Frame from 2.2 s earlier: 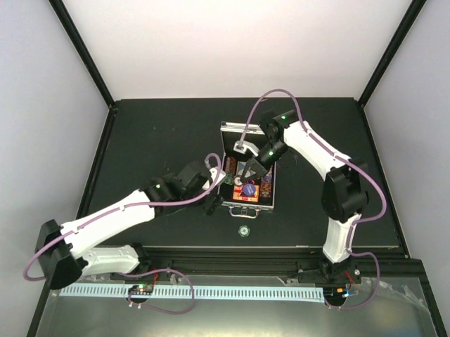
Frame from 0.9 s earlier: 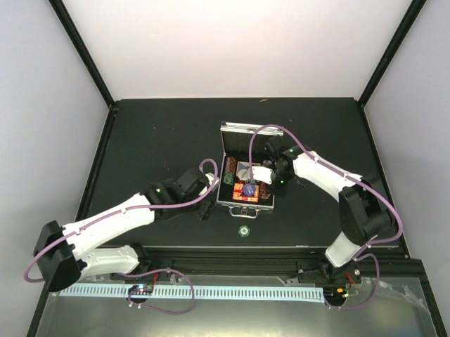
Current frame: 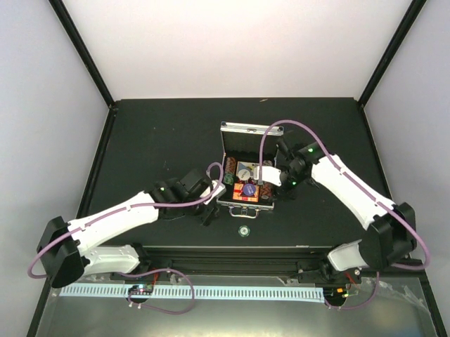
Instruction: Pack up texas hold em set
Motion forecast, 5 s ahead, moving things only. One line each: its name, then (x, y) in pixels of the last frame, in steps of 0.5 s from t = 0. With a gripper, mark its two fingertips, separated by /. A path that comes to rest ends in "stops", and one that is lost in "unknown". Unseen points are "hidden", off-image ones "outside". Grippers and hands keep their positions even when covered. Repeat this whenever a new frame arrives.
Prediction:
left gripper: (205, 225)/(210, 221) (220, 229)/(227, 224) (235, 233)/(244, 227) (239, 234)/(248, 228) (239, 234)/(248, 228) (235, 224)/(243, 220) (227, 205)/(234, 203) (226, 196)/(232, 194) (226, 192)/(232, 191) (224, 194)/(231, 193) (224, 196)/(229, 197)
right gripper: (274, 195)/(280, 199) (282, 206)/(289, 210) (291, 216)/(299, 220) (292, 218)/(301, 222) (292, 216)/(300, 221) (291, 213)/(299, 218) (289, 211)/(296, 215) (288, 208)/(296, 213) stops

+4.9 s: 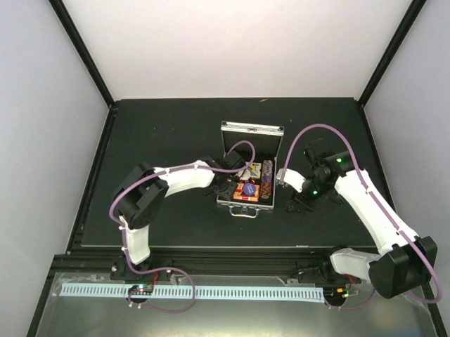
left gripper: (224, 197)/(229, 197) (224, 193)/(230, 194) (223, 187)/(229, 188) (222, 189)/(227, 190) (221, 188)/(227, 190) (220, 181)/(226, 183) (220, 185)/(226, 186) (217, 188)/(223, 190) (216, 185)/(222, 187) (217, 182)/(223, 184) (215, 180)/(221, 182)
right gripper: (286, 208)/(294, 212) (286, 207)/(294, 212) (285, 206)/(293, 210) (285, 206)/(292, 210) (285, 206)/(292, 210) (284, 205)/(292, 210) (283, 205)/(291, 209) (283, 205)/(290, 209) (283, 204)/(290, 208) (282, 200)/(290, 204) (280, 184)/(288, 189)

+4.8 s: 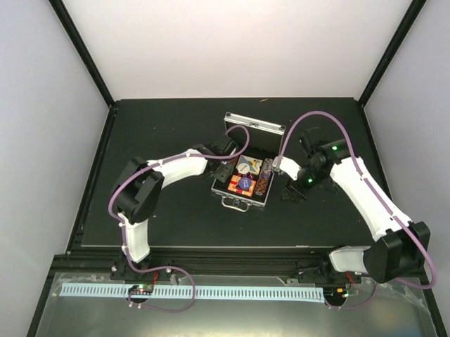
aluminium poker case: (248, 162) (248, 162) (248, 162) (246, 165) (243, 175) (243, 175) (244, 175) stops
left gripper: (219, 179)/(224, 181) (207, 183)/(213, 185) (197, 198)/(203, 199) (199, 207)/(204, 207) (210, 211)/(213, 203) (225, 205)/(227, 197) (228, 203)/(229, 196) (233, 200)/(234, 195) stops
right gripper: (281, 197)/(289, 201) (278, 158)/(285, 163) (270, 132)/(276, 136) (269, 145)/(275, 148) (269, 163)/(277, 166) (267, 163)/(274, 166) (265, 167)/(272, 169) (263, 182)/(269, 184) (258, 198)/(265, 201) (253, 197)/(260, 200) (248, 196)/(256, 200)

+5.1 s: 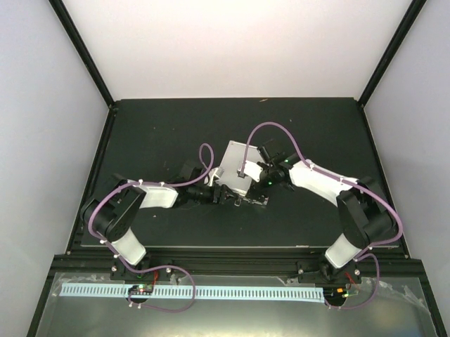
left gripper: (235, 197)/(236, 194) (237, 197)/(237, 194) (238, 198)/(239, 194) (239, 197)/(240, 193) (241, 193)/(242, 189) (243, 197)/(244, 194) (243, 202)/(244, 198) (245, 203)/(247, 199) (248, 202)/(249, 197) (251, 204)/(252, 199) (253, 203)/(254, 198)
right gripper: (247, 196)/(255, 199) (249, 195)/(257, 199) (252, 200)/(261, 203) (253, 202)/(262, 205) (253, 203)/(262, 206) (250, 199)/(260, 202) (250, 198)/(259, 202) (250, 197)/(259, 201) stops

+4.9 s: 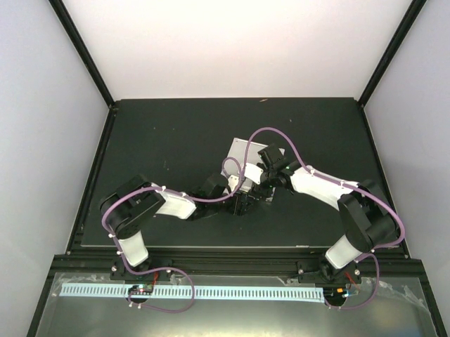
left gripper: (254, 204)/(255, 199) (252, 202)/(253, 197) (253, 202)/(254, 197) (256, 201)/(257, 196) (254, 199)/(254, 194) (252, 197)/(252, 193) (251, 195)/(251, 191) (251, 194)/(251, 190) (250, 193)/(250, 189) (252, 192)/(252, 188) (256, 190)/(255, 185)
right gripper: (251, 194)/(259, 198) (251, 194)/(259, 197) (251, 194)/(260, 197) (252, 192)/(260, 196) (251, 192)/(259, 195) (250, 191)/(258, 195) (250, 190)/(258, 193) (250, 189)/(259, 192) (251, 188)/(259, 192) (251, 187)/(260, 191) (254, 185)/(262, 189)

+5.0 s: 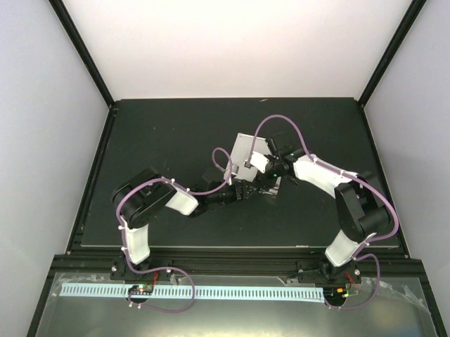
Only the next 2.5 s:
right gripper: (254, 185)/(262, 189) (268, 171)/(276, 175) (275, 144)/(282, 149) (274, 147)/(281, 151) (275, 144)/(282, 149) (277, 140)/(284, 145)

